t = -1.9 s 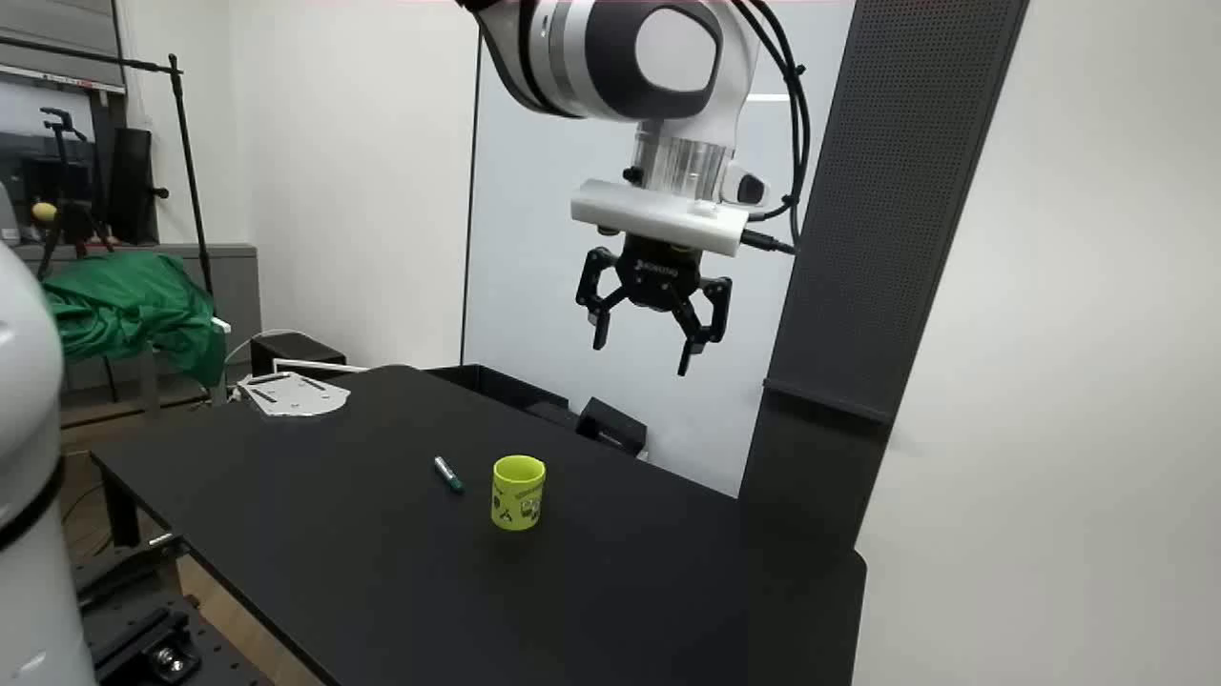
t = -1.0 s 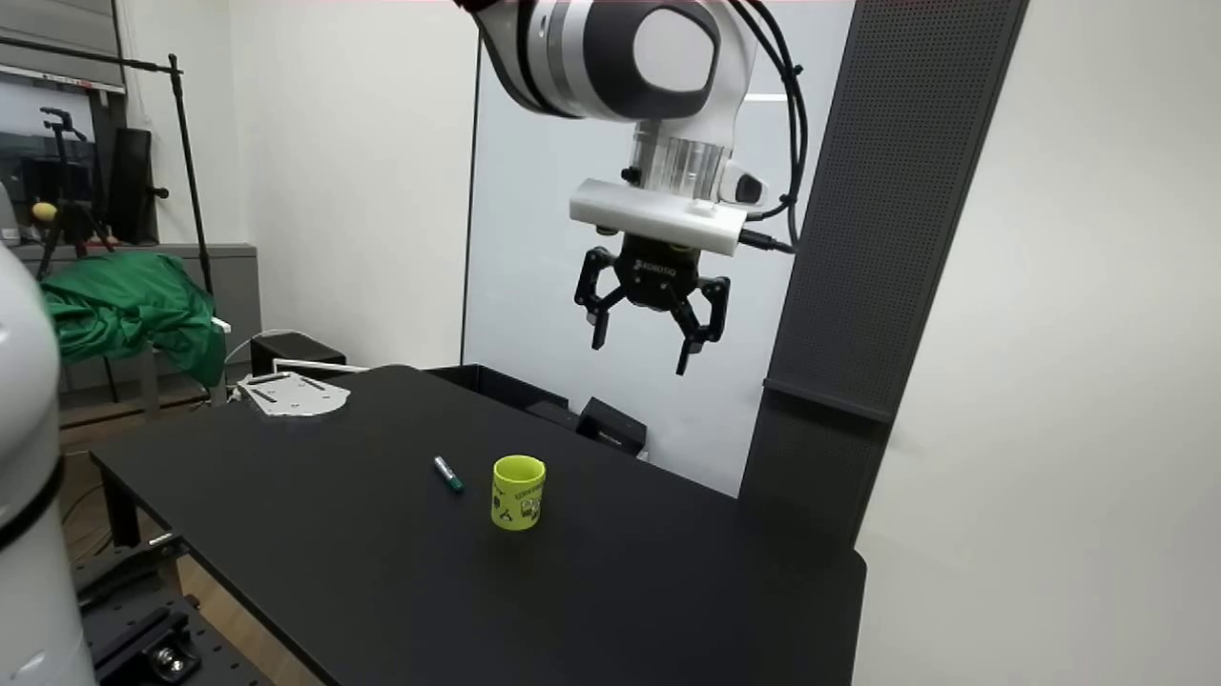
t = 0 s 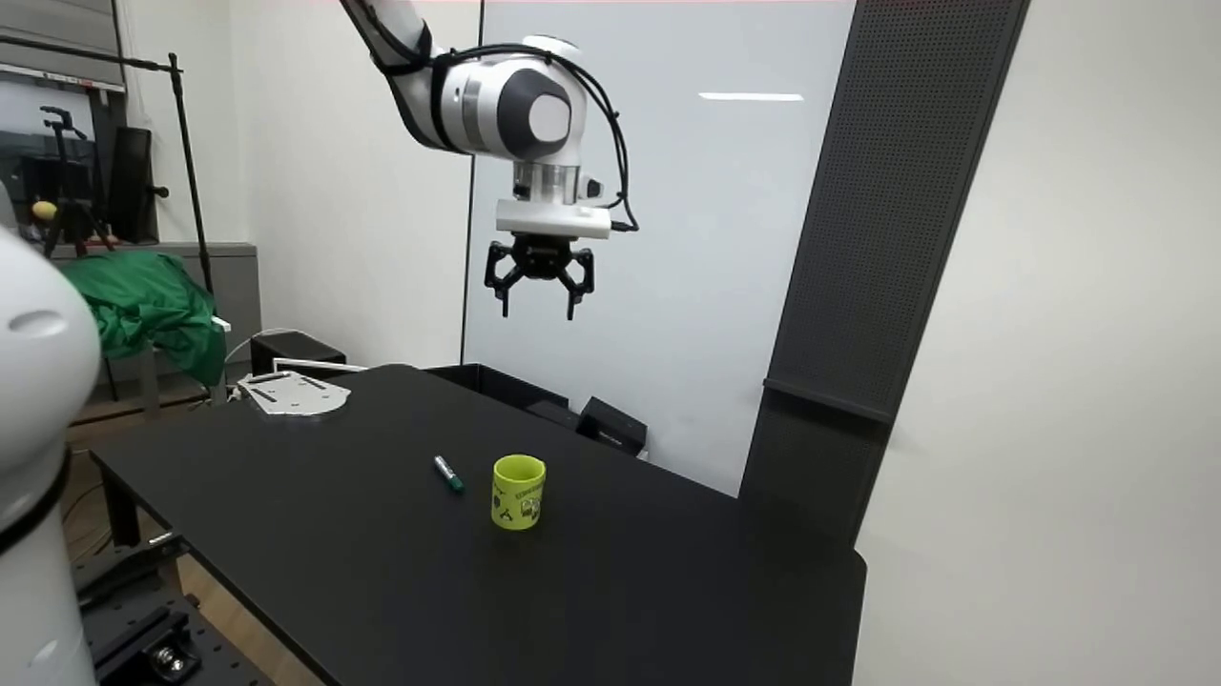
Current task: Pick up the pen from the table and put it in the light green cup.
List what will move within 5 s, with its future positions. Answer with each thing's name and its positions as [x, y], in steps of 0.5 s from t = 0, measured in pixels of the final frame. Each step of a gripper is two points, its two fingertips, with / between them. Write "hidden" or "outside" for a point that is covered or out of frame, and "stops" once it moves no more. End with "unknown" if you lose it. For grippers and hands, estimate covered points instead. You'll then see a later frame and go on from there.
gripper: [568, 317]/[510, 315] [533, 314]/[484, 319] [525, 316]/[479, 322] [525, 315]/[479, 322] [534, 323]/[490, 332] [538, 332]/[495, 341] [516, 346]/[474, 354] [493, 362]/[450, 369] [489, 373]/[446, 380] [487, 378]/[444, 385] [477, 410]/[433, 415]

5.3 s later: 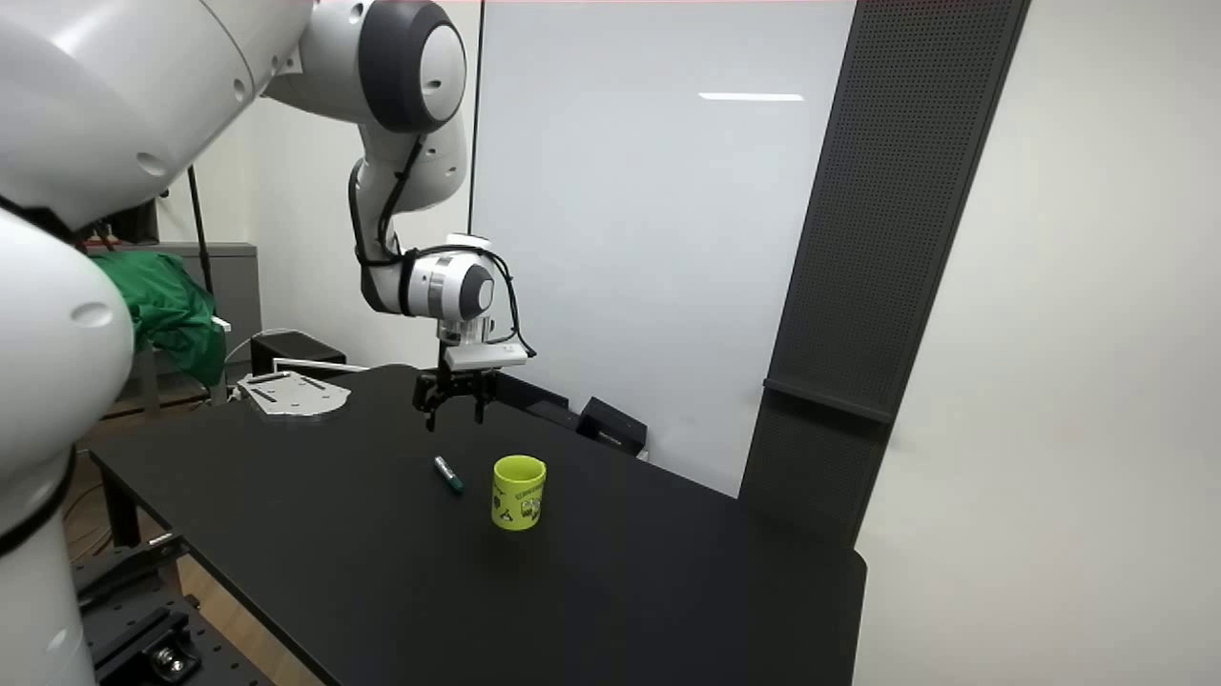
green marker pen: [448, 475] [448, 475] [448, 475] [448, 475] [448, 475] [450, 476] [460, 463] [474, 443] [490, 427] [512, 421] [533, 414]
gripper: [476, 422]/[433, 429] [476, 433]/[433, 444] [475, 433]/[432, 444] [469, 455]/[426, 465] [472, 475]/[429, 484] [465, 486]/[446, 490] [468, 483]/[459, 485] [488, 450]/[479, 452] [504, 431]/[495, 432] [538, 403]/[531, 406] [557, 398]/[552, 402]

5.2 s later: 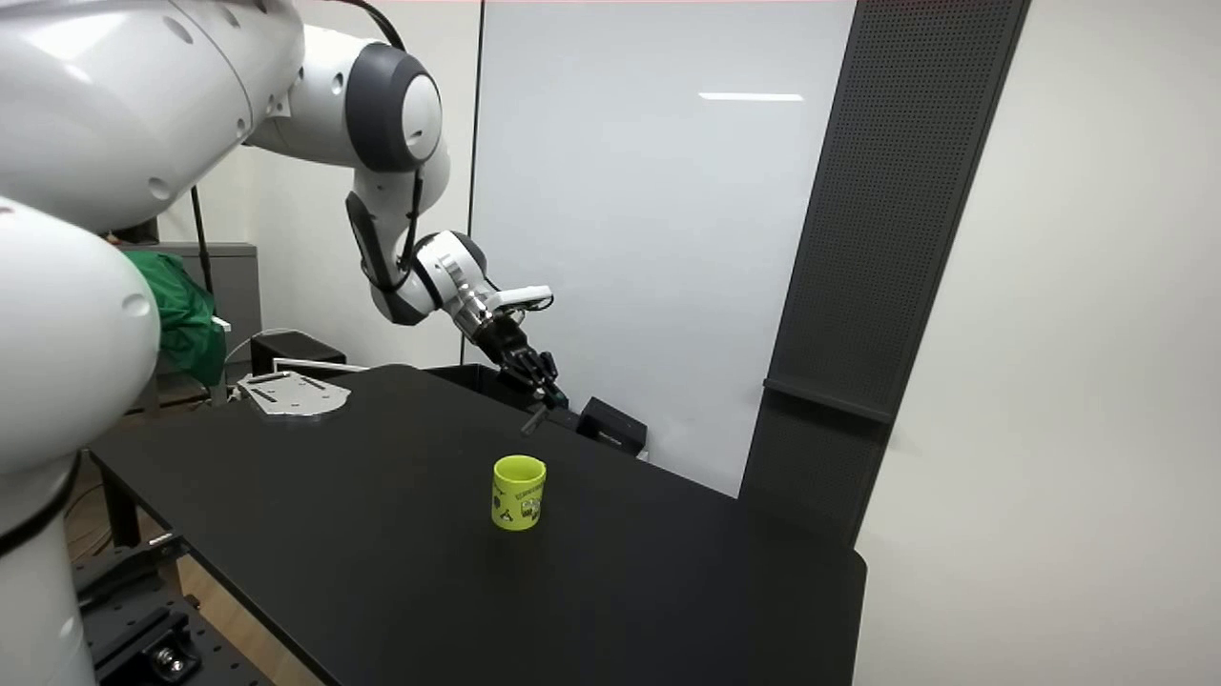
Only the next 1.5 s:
green marker pen: [542, 412] [542, 427] [537, 450] [528, 477]
gripper: [560, 402]/[554, 405] [562, 415]/[556, 417] [558, 435]/[551, 438] [556, 448]/[543, 453]

